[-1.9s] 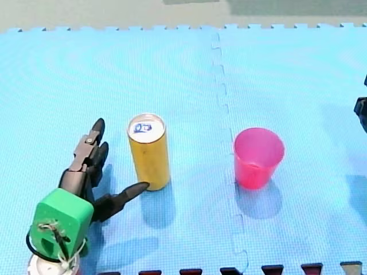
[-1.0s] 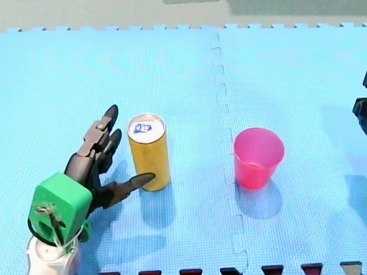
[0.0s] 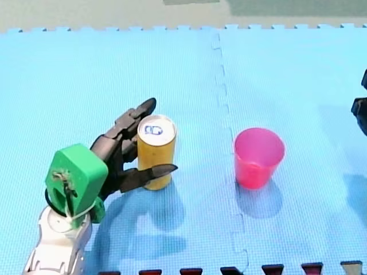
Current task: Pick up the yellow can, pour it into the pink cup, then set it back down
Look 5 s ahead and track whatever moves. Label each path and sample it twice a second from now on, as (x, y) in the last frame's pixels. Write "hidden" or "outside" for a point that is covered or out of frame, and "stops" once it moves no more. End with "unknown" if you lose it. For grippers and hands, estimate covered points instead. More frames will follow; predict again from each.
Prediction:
yellow can: (157, 152) (160, 156) (158, 157) (156, 156) (156, 156) (155, 155) (145, 142) (142, 110) (152, 85) (170, 76) (190, 73)
robot's left hand: (168, 142) (168, 147) (167, 149) (175, 152) (173, 158) (168, 154) (160, 142) (155, 102) (157, 82) (178, 80) (203, 75)
robot's right hand: outside outside outside outside outside outside outside outside outside (365, 118) (363, 119)

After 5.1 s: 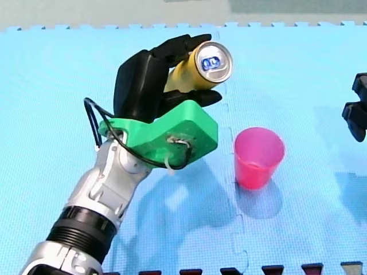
yellow can: (196, 72) (210, 73) (204, 83) (202, 87) (212, 88) (218, 86) (211, 84) (207, 84) stops
robot's left hand: (208, 75) (219, 74) (210, 84) (208, 92) (218, 93) (226, 90) (220, 92) (215, 92) stops
robot's right hand: (362, 118) (357, 118) stops

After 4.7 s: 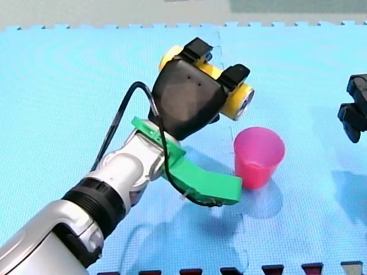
yellow can: (206, 83) (208, 82) (209, 80) (197, 79) (173, 81) (167, 95) (166, 108) (165, 119) (155, 128) (147, 141) (143, 150)
robot's left hand: (215, 91) (216, 89) (218, 86) (209, 83) (183, 79) (176, 99) (178, 108) (181, 111) (168, 120) (159, 139) (153, 143)
robot's right hand: (355, 120) (356, 120) (357, 120) (358, 120) (359, 120) (361, 121) (363, 120) (365, 121) (366, 120) outside outside

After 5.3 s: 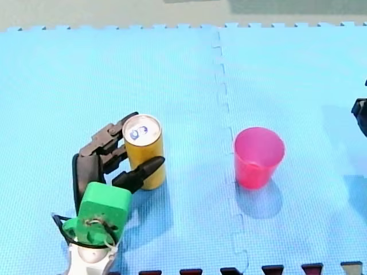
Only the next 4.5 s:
robot's left hand: (155, 146) (158, 147) (161, 150) (149, 153) (147, 152) (137, 149) (115, 143) (112, 150) (113, 151) (116, 149)

